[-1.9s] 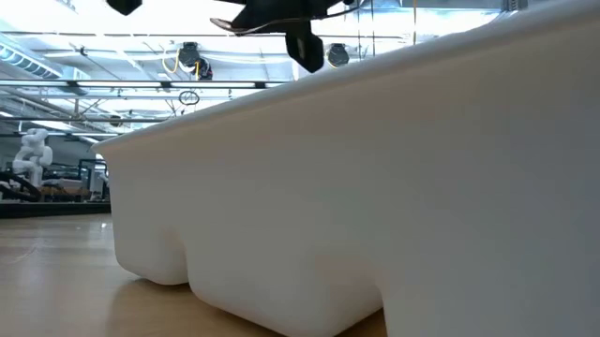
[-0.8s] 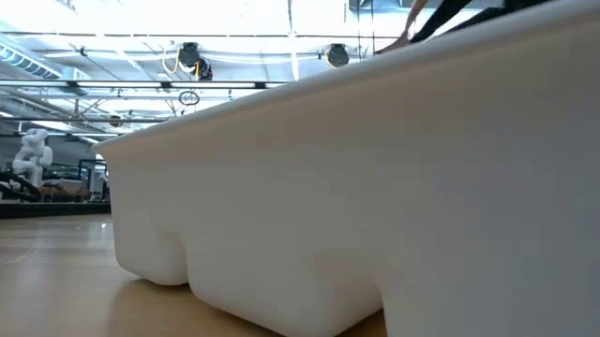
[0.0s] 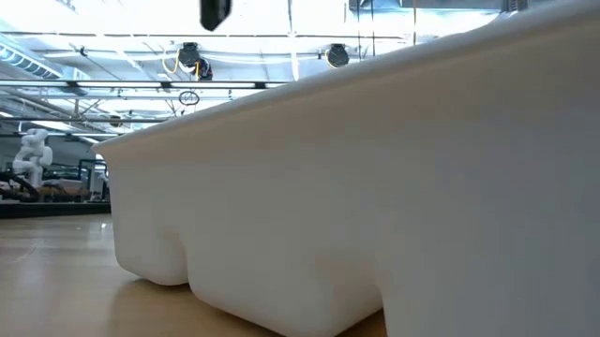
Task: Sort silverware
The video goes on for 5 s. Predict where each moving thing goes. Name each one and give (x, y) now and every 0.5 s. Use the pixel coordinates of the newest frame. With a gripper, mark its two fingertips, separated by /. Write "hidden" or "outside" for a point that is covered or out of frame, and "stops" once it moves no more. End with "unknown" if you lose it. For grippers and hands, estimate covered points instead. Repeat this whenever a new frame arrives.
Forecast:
robot's right gripper: outside outside outside outside outside outside outside outside outside/(371, 7) outside/(352, 26) outside/(352, 3)

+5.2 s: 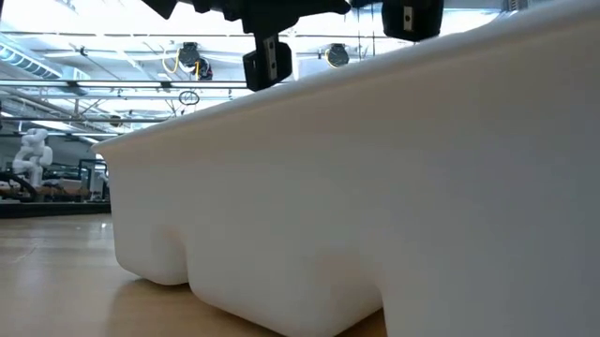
robot's left gripper: outside outside (347, 2)/(347, 1) (343, 28)/outside (337, 43)/outside (337, 46)/outside (332, 45)/outside (213, 108)/(212, 100) (200, 168)/(193, 171) (197, 202)/(185, 204) (173, 227)/(168, 228)
robot's right gripper: outside outside/(354, 21) (340, 17)/(340, 18) (379, 42)/(379, 42) (532, 87)/(532, 87) (551, 171)/(552, 171) (561, 139)/(568, 175) (519, 74)/(517, 105) (463, 54)/(473, 84) (447, 55)/(464, 83) (436, 55)/(456, 82)

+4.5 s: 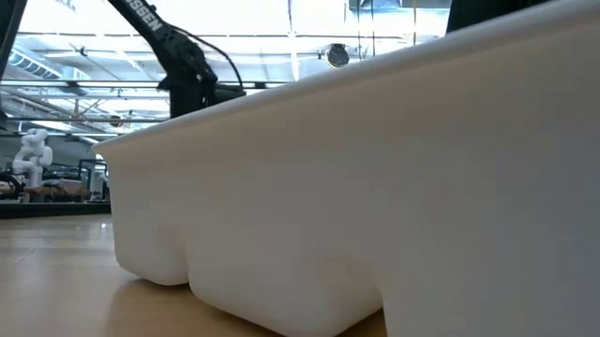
wooden fork: hidden hidden hidden hidden (174, 28) (177, 27) (181, 26) (195, 22) (215, 16) (221, 16) (224, 19)
robot's left gripper: (197, 202)/(185, 204) (173, 227)/(168, 228) (184, 198)/(184, 198) (183, 100)/(183, 100) (193, 47)/(193, 47) (194, 24)/(194, 24) (203, 41)/(201, 43) (210, 30)/(208, 32) (225, 23)/(223, 26) (230, 22)/(228, 24) (234, 24)/(232, 26)
robot's right gripper: (447, 55)/(464, 83) (436, 55)/(456, 82) (409, 66)/(441, 88) (384, 51)/(413, 71) (284, 16)/(303, 47) (236, 33)/(255, 72) (230, 26)/(247, 64) (233, 33)/(251, 71) (233, 34)/(251, 70) (241, 49)/(242, 52) (246, 59)/(246, 59)

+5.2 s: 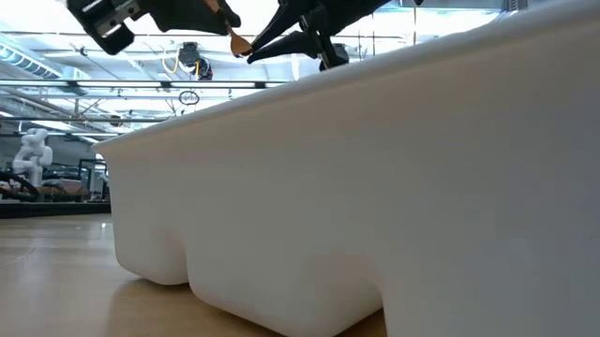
robot's left gripper: (233, 22)/(228, 26) (252, 22)/(228, 41) (253, 36)/(240, 53) (251, 40)/(242, 50) (249, 43)/(241, 51) (254, 37)/(247, 42) outside outside outside outside (142, 65)/(130, 40)
robot's right gripper: (248, 60)/(248, 60) (269, 82)/(269, 82) (363, 94)/(364, 94) (360, 133)/(360, 133) (362, 152)/(362, 152) (360, 153)/(372, 163) outside outside outside outside outside

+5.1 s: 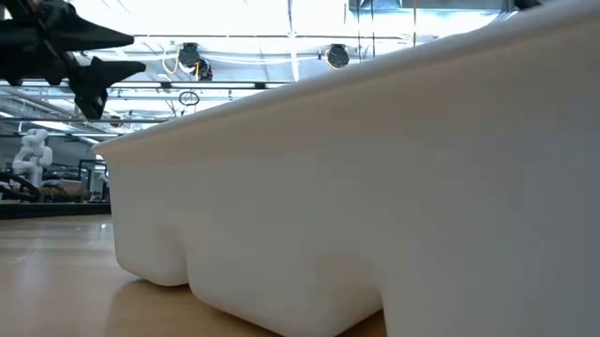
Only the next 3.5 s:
robot's right gripper: outside outside/(519, 6) stops

